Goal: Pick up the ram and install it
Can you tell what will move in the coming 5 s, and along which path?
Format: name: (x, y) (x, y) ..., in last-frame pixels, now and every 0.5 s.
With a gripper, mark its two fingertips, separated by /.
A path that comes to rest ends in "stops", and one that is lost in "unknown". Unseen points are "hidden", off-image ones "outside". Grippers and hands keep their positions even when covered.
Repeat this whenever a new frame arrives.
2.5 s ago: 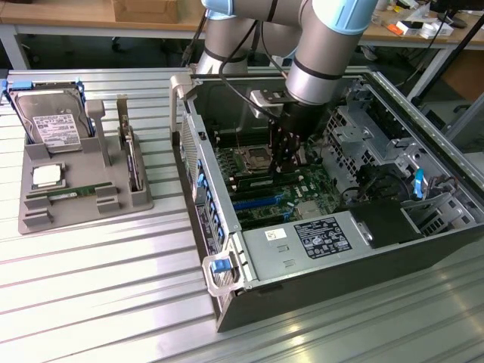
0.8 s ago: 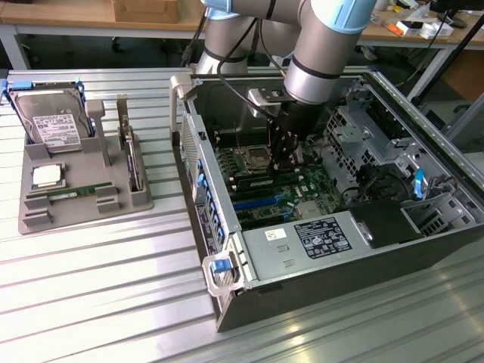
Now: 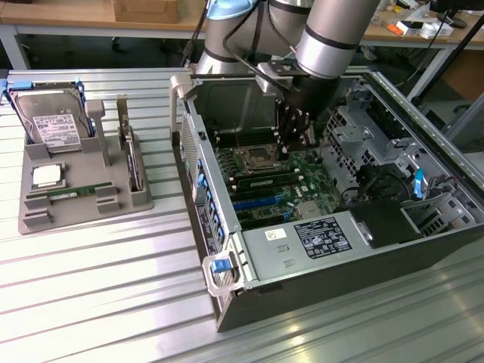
gripper: (280, 158)/(280, 159) (287, 153)/(287, 153) (308, 146)/(308, 147) (322, 142)/(322, 142) (322, 142)/(322, 142) (322, 142)/(322, 142) (319, 142)/(320, 143) (305, 149)/(305, 149) (302, 158)/(302, 159) (300, 166)/(300, 167) (297, 172)/(297, 172)

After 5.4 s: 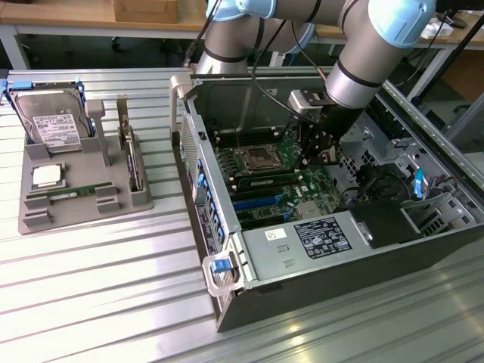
gripper: (299, 167)/(299, 167) (300, 170)/(300, 170) (298, 173)/(298, 174) (301, 166)/(301, 166) (294, 166)/(294, 166) (278, 168)/(278, 169) (260, 171)/(261, 171) (249, 172)/(249, 173) (245, 175)/(245, 175) (243, 176)/(243, 177) (242, 179)/(242, 179)

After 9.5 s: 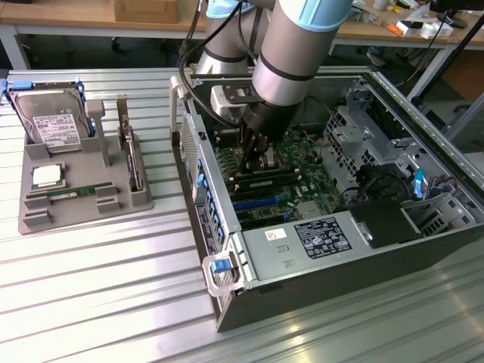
gripper: (246, 169)/(246, 169) (247, 164)/(247, 164) (250, 156)/(250, 156) (261, 150)/(261, 150) (281, 146)/(281, 147) (306, 140)/(306, 140) (324, 136)/(324, 136) stops

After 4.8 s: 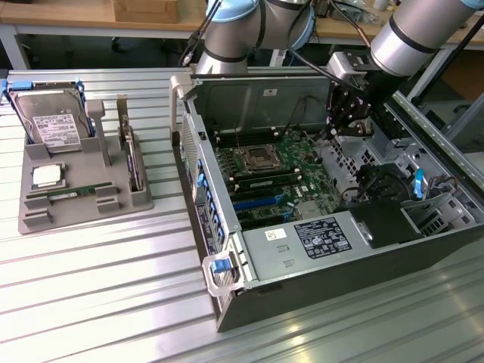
gripper: (326, 135)/(326, 135) (327, 136)/(327, 136) (329, 137)/(329, 137) (330, 138)/(330, 138) (332, 139)/(332, 140) (334, 140)/(333, 140) (336, 141)/(336, 141) (338, 143)/(338, 143) (340, 145)/(340, 145) (342, 147)/(342, 147) (344, 149)/(344, 149)

